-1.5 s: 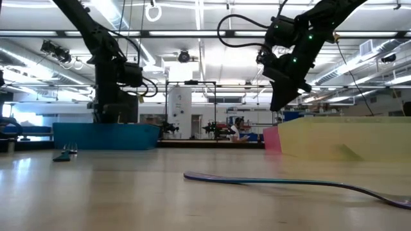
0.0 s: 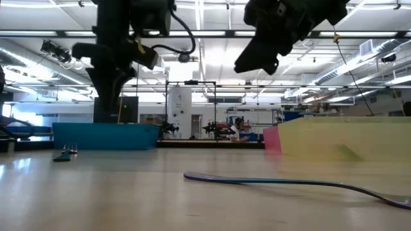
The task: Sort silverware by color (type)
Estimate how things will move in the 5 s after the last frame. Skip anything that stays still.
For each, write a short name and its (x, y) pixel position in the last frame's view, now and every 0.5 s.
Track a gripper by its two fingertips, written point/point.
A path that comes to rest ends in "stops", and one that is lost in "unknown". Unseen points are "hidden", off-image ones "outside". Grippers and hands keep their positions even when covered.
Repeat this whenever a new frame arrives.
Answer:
iridescent metal fork: (312, 185) (312, 185) (312, 185) (312, 185) (312, 185) (312, 185) (312, 185) (312, 185) (311, 181) (309, 177) (308, 176)
robot's left gripper: (112, 109)/(108, 110) (82, 103)/(74, 102) (51, 97)/(38, 96) (37, 93)/(21, 92) (38, 93)/(22, 91) (44, 93)/(30, 92) (50, 93)/(36, 92) (50, 93)/(36, 92) (52, 93)/(38, 91) stops
robot's right gripper: (238, 66)/(238, 71) (234, 83)/(233, 91) (234, 68)/(231, 83) (277, 123)/(278, 132) (297, 123)/(297, 132) (320, 158)/(317, 163) (330, 177)/(327, 180) (335, 179)/(332, 182) (321, 178)/(321, 178) (319, 179)/(319, 179) (309, 199)/(309, 199)

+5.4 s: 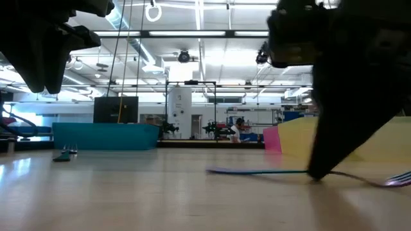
silver metal fork: (66, 154) (66, 154) (66, 154) (66, 154) (66, 154) (66, 154) (66, 154) (66, 154) (72, 155) (75, 155) (97, 144)
robot's left gripper: (54, 92)/(40, 90) (54, 92)/(40, 90) (54, 92)/(40, 90) (56, 91)/(41, 90) (47, 93)/(34, 92) (34, 124)/(19, 127) (67, 137)/(55, 140) (76, 146)/(66, 148) (79, 150)/(68, 152) (75, 158)/(67, 160) (82, 153)/(82, 153)
robot's right gripper: (315, 180)/(315, 180) (340, 84)/(340, 84) (383, 95)/(383, 95) (380, 127)/(381, 125) (374, 126)/(378, 123) (314, 96)/(321, 98) (279, 77)/(284, 81) (279, 77)/(284, 81) (279, 76)/(283, 81) (279, 76)/(283, 81) (265, 70)/(269, 74)

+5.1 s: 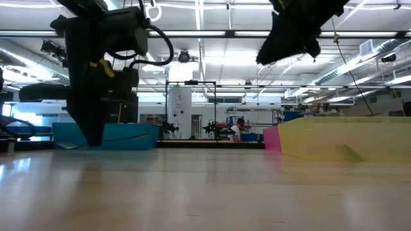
silver metal fork: (101, 141) (155, 107) (188, 85) (188, 83) (185, 84) (189, 81) (201, 78) (204, 78) (205, 78) (205, 80) (234, 78)
robot's left gripper: (95, 146)/(94, 146) (147, 117)/(147, 117) (189, 89)/(189, 89) (190, 84)/(190, 84) (185, 86)/(185, 86) (190, 79)/(190, 79) (203, 80)/(204, 80) (206, 80)/(206, 80) (206, 82)/(206, 82) (206, 82)/(206, 82) (204, 86)/(206, 86)
robot's right gripper: (259, 62)/(263, 66) (258, 42)/(261, 45) (259, 45)/(261, 46) (260, 57)/(263, 55) (267, 65)/(270, 64) (239, 65)/(244, 65) (211, 64)/(216, 65) (205, 61)/(210, 62) (197, 63)/(202, 64) (200, 67)/(201, 67) (225, 74)/(226, 74)

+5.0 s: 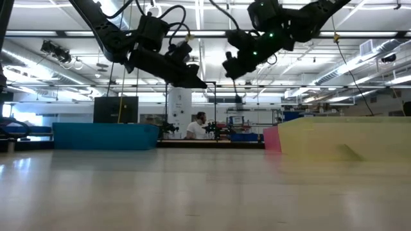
silver metal fork: (234, 78) (279, 105) hidden hidden hidden hidden hidden hidden hidden hidden hidden
robot's left gripper: (204, 86)/(206, 86) (203, 87)/(206, 88) (200, 92)/(203, 93) (193, 88)/(196, 90) (154, 87)/(155, 87) (93, 84)/(84, 78) (4, 95)/outside outside outside outside outside
robot's right gripper: (225, 74)/(226, 74) (272, 106)/(272, 105) (292, 116)/(293, 115) (295, 118)/(297, 114) (288, 112)/(291, 109) (271, 92)/(274, 91) (275, 102)/(279, 100) (274, 100)/(277, 99) stops

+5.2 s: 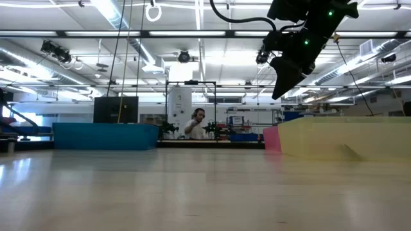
red-handled utensil: hidden hidden (9, 129) (39, 119) (89, 103) (103, 107) (109, 115) (112, 121) hidden hidden hidden
robot's left gripper: outside outside outside (54, 107)/(54, 107) (101, 100)/(101, 100) (128, 87)/(128, 87) (124, 102)/(124, 102) (124, 126)/(124, 126) (132, 123)/(134, 124) (138, 97)/(140, 98) (130, 72)/(132, 71)
robot's right gripper: (274, 99)/(276, 97) (273, 98)/(276, 97) (273, 98)/(276, 97) (273, 98)/(276, 97) (273, 98)/(276, 97) (273, 98)/(276, 97) (272, 101)/(274, 99) (270, 104)/(271, 102) (258, 96)/(258, 94) (259, 77)/(261, 75) (285, 55)/(288, 56)

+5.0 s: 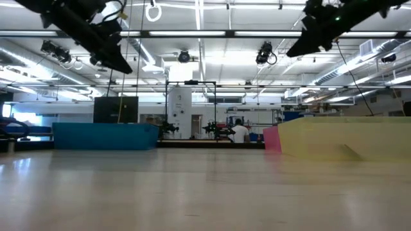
robot's left gripper: (130, 72)/(132, 71) (125, 70)/(126, 69) (124, 80)/(125, 79) (124, 87)/(125, 87) (124, 90)/(124, 89) (123, 91)/(124, 89) (124, 89)/(124, 87) (118, 55)/(116, 52) (106, 29)/(102, 23) (105, 25)/(100, 20) (105, 25)/(100, 20)
robot's right gripper: (285, 55)/(288, 56) (298, 63)/(300, 66) (300, 78)/(301, 80) (303, 92)/(303, 94) (306, 105)/(307, 106) (307, 106)/(308, 108) (306, 101)/(307, 103) (310, 70)/(309, 74) (313, 58)/(311, 63) stops

